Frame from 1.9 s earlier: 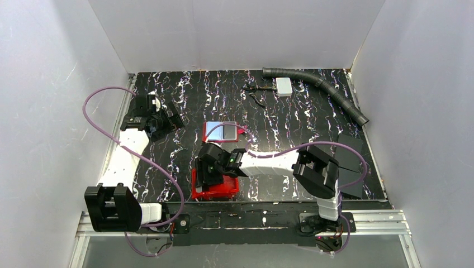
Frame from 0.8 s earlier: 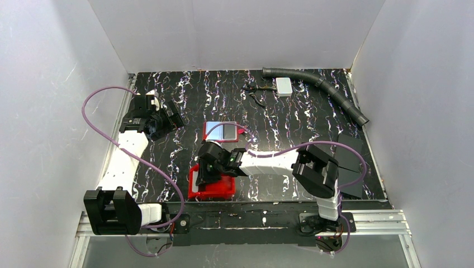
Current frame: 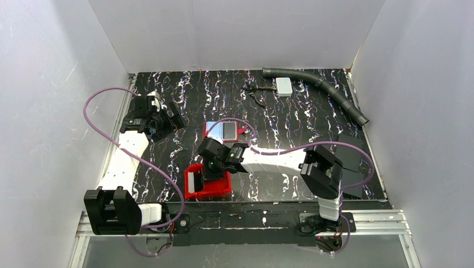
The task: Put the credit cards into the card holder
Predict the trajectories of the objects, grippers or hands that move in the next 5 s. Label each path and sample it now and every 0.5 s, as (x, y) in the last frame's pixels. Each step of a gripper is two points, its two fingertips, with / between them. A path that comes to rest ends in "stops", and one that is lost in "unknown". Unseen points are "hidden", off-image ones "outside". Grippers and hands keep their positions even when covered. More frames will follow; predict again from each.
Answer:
black credit card: (199, 179) (200, 157) (227, 135) (230, 125) (228, 128) (227, 127) (225, 130) (224, 130) (223, 129) (221, 128) (217, 128)
robot's left gripper: (169, 133)/(187, 125) (171, 132)/(189, 124) (196, 127)/(210, 120) (199, 132)/(212, 129) (200, 134)/(210, 132) stops
robot's right gripper: (202, 181)/(203, 181) (205, 157)/(205, 157) (238, 126)/(238, 126) (234, 126)/(234, 126) (233, 129)/(233, 129) (231, 128)/(231, 128) (230, 132)/(230, 132) (229, 131)/(229, 131) (226, 129)/(226, 129) (224, 128)/(224, 128) (220, 130)/(220, 130)

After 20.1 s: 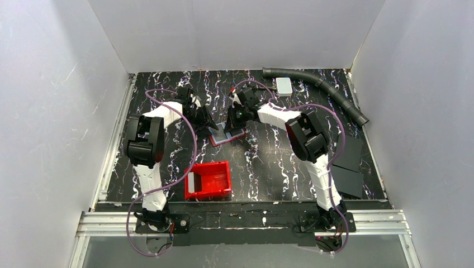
robot's right gripper: (224, 131)/(225, 131) (224, 131)/(225, 131) (224, 131)/(225, 131) (224, 131)/(225, 131) (223, 131)/(227, 130) (225, 141)/(231, 134) (217, 138)/(222, 130) (219, 138)/(223, 131) (219, 137)/(223, 130) (218, 135)/(219, 133) (221, 133)/(222, 132)

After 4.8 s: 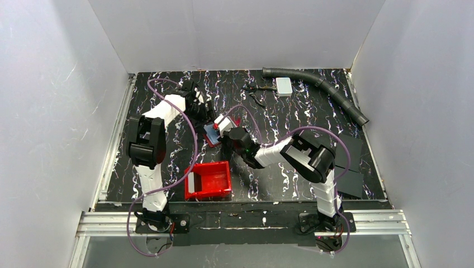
robot's left gripper: (208, 132)/(220, 127) (192, 127)/(206, 121) (188, 143)/(204, 138) (176, 138)/(194, 133) (165, 127)/(185, 124) (168, 129)/(187, 126) (167, 129)/(187, 126) (168, 129)/(188, 126) (169, 129)/(188, 127) (170, 130)/(189, 127) (172, 136)/(191, 133)
robot's right gripper: (221, 133)/(222, 133) (227, 133)/(231, 131) (231, 125)/(242, 121) (216, 146)/(231, 144) (195, 178)/(211, 175) (189, 182)/(205, 181) (184, 181)/(198, 182) (186, 179)/(194, 180) (185, 180)/(199, 181) (189, 178)/(195, 179) (192, 178)/(193, 179)

